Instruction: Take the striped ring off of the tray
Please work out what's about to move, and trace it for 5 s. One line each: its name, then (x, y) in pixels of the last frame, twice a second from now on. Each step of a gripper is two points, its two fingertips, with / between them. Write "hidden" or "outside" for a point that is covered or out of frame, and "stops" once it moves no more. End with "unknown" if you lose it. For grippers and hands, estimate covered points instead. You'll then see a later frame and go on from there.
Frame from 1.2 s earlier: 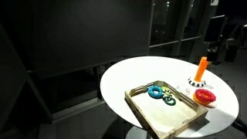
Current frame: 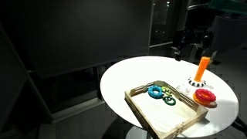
small black and white striped ring: (167, 93) (167, 93) (167, 93) (167, 93) (167, 93) (167, 93) (167, 93) (167, 93) (166, 93) (165, 89) (171, 81)
gripper: (198, 60)/(179, 61) (185, 67)/(168, 69) (185, 67)/(168, 70) (185, 76)/(169, 79) (179, 85)/(164, 88) (174, 91)/(159, 93) (172, 94)/(157, 96) (169, 96)/(159, 97) (164, 95)/(162, 95) (163, 88)/(161, 88) (167, 81)/(165, 81)

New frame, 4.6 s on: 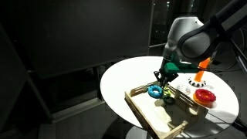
small black and white striped ring: (165, 87) (172, 80) (179, 80) (186, 80) (185, 85) (184, 87) (182, 86) stops
gripper: (163, 87)/(161, 87) (169, 80)/(167, 79) (180, 79)/(177, 79) (183, 80)/(181, 80) (182, 86)/(180, 85) (182, 86)/(180, 86) (185, 87)/(176, 86) (189, 84)/(174, 83) (195, 80)/(179, 80) (204, 73)/(187, 76) (205, 63)/(188, 66)

